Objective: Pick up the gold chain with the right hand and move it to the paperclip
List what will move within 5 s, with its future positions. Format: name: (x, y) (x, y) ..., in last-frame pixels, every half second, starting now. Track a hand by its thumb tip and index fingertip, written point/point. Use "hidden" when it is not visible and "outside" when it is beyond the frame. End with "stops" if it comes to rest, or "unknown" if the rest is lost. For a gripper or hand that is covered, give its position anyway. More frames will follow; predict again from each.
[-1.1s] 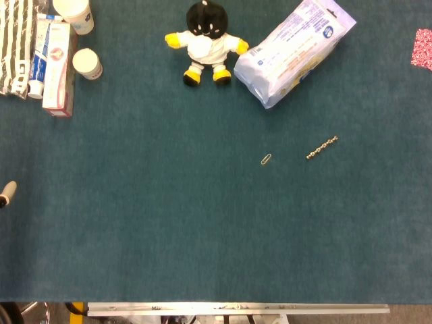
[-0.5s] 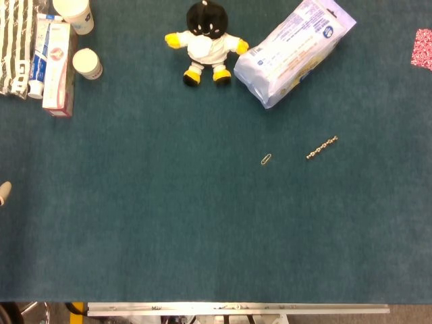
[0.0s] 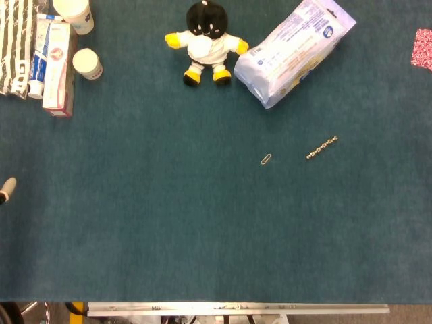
gold beaded chain: (322, 147) (322, 147) (322, 147) (322, 147) (322, 147) (322, 147) (321, 147) (321, 146) (320, 143) (317, 140) (285, 148)
left robot hand: (13, 180)/(0, 162) (11, 180)/(0, 162) (11, 181)/(0, 163) (8, 183)/(0, 165) (5, 183)/(0, 166) (1, 184)/(0, 166) (0, 184)/(0, 166) (0, 185)/(0, 167) (1, 185)/(0, 168) (2, 186)/(0, 168) outside
right robot hand: outside (389, 147)/(386, 133) (360, 153)/(355, 140) (339, 160)/(333, 148) (329, 160)/(324, 149) (318, 159)/(313, 149) (312, 156)/(309, 150) (312, 156)/(309, 150) (310, 152)/(307, 147) (306, 148)/(303, 142) (274, 157)/(270, 151)

